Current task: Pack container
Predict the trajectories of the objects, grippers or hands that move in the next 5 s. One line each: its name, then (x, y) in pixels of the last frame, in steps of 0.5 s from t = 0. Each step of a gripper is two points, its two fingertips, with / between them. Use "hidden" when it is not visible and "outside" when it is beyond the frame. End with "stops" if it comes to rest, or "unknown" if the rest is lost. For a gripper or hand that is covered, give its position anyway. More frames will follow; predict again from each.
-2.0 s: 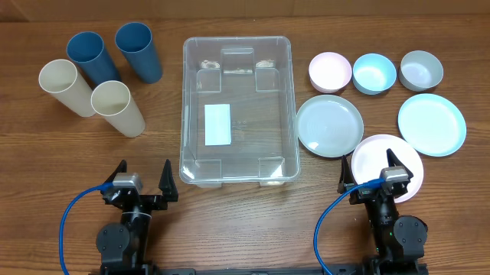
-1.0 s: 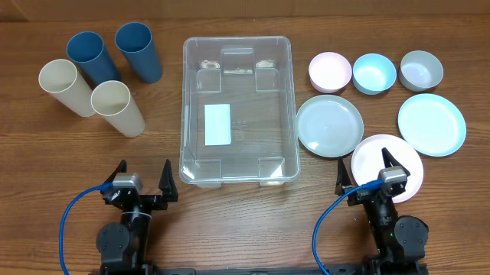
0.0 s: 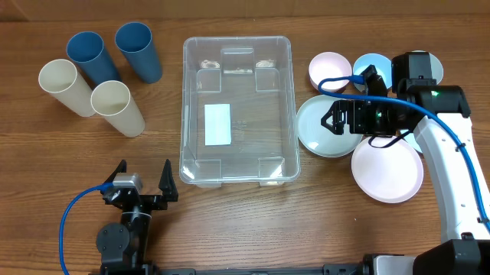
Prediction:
pink plate: (387, 169) (387, 169) (387, 169) (388, 165) (389, 161) (371, 145) (294, 134) (242, 128) (240, 133) (243, 139) (241, 140)
grey plate: (329, 126) (329, 126) (329, 126) (328, 125) (327, 125) (320, 121) stops
robot's right gripper: (322, 123)/(355, 125) (404, 140)/(429, 174) (402, 173)/(419, 207) (401, 190)/(405, 200) (402, 193)/(402, 193) (405, 169)/(405, 169) (350, 117)/(350, 117) (276, 128)/(276, 128) (274, 134)/(274, 134) (266, 135)/(276, 136) (256, 134)/(256, 134)

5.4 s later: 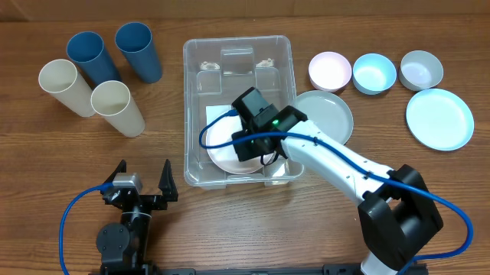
grey plate: (320, 121) (320, 121) (320, 121) (320, 121) (320, 121) (320, 121) (320, 121) (320, 121) (320, 121) (319, 118) (334, 87)
pink bowl: (330, 72) (330, 72) (330, 72) (330, 72) (330, 72) (330, 72) (330, 72) (330, 72) (330, 71) (332, 67) (332, 62)
robot's right gripper: (243, 150)/(243, 149) (220, 119)/(237, 112) (235, 92)/(250, 87) (233, 107)/(246, 102) (234, 118)/(246, 114) (229, 102)/(246, 96) (300, 47)/(333, 53) (356, 85)/(385, 100) (342, 130)/(358, 137) (348, 134)/(348, 134) (363, 104)/(363, 104)

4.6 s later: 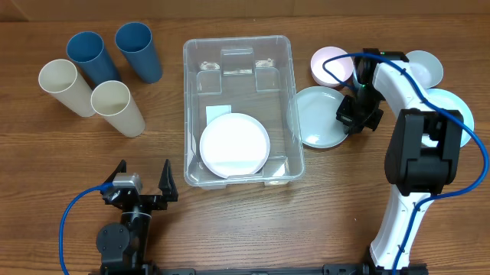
grey plate: (318, 117) (338, 79) (303, 58) (262, 104) (237, 142) (235, 144) stops
light blue plate: (439, 119) (439, 119) (439, 119) (439, 119) (439, 119) (439, 119) (439, 119) (439, 119) (439, 119) (442, 109) (474, 57)
grey bowl: (421, 70) hidden (421, 70) (421, 70) (421, 70) (421, 70) (421, 70) (421, 70) (421, 70) (419, 67) (417, 60)
robot's right gripper: (348, 134)/(348, 134) (371, 93)/(371, 93) (364, 61)/(364, 61) (285, 119)/(285, 119) (258, 141)/(281, 135) (285, 76)/(315, 79) (481, 81)/outside (462, 132)/(472, 157) (445, 141)/(452, 157) (443, 152)/(443, 152) outside

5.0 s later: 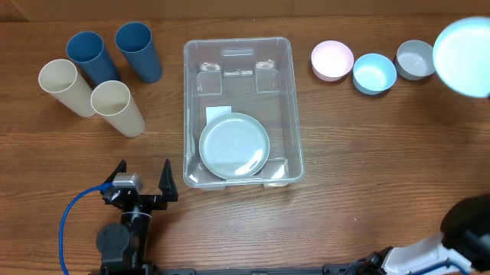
light blue plate: (474, 57) (277, 85) (245, 130) (232, 141) (235, 146) stops
light blue bowl: (374, 74) hidden (374, 74) (374, 74) (374, 74) (374, 74) (374, 74) (368, 65) (358, 51) (348, 36) (289, 51)
robot's right gripper: outside (316, 98)/(316, 98) (281, 132)/(281, 132) (260, 144)/(270, 144) (249, 119)/(272, 118) (382, 34)/(403, 50) (384, 72)/(398, 87) (392, 86)/(397, 92) (390, 92)/(390, 92) (405, 54)/(405, 54) (292, 63)/(292, 63)

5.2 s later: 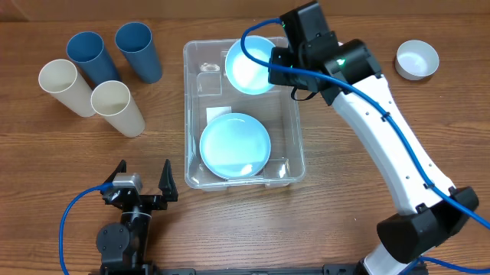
light blue bowl: (253, 65) (252, 82) (253, 88) stops
pink bowl: (332, 61) (332, 61) (332, 61) hidden (332, 61) (332, 62) (331, 63) (302, 58) (272, 53) (254, 79) (254, 86)
robot's right gripper: (281, 70)/(281, 70) (274, 85)/(274, 85) (279, 81)/(286, 82) (272, 66)/(280, 66) (363, 30)/(376, 38) (345, 60)/(353, 66) (345, 76)/(345, 76) (359, 59)/(359, 59) (304, 54)/(304, 54) (277, 82)/(277, 82) (264, 78)/(282, 80)

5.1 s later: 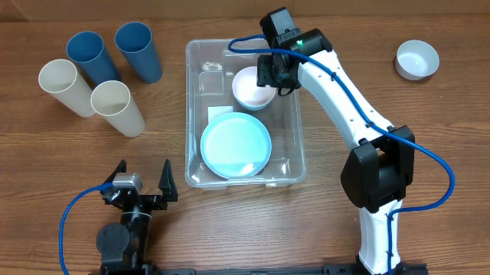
grey bowl: (417, 60) (417, 60) (417, 60) (417, 60) (410, 58) (403, 55) (356, 19) (276, 52) (259, 68) (257, 76) (256, 83)
robot's right gripper: (263, 79)/(282, 80) (286, 33)/(306, 36) (434, 32)/(450, 51) (411, 62)/(425, 77) (417, 75)/(418, 76) (417, 74)/(417, 74) (387, 19)/(387, 19) (292, 56)/(292, 56) (281, 75)/(282, 75) (274, 75)/(291, 77) (275, 70)/(275, 70)

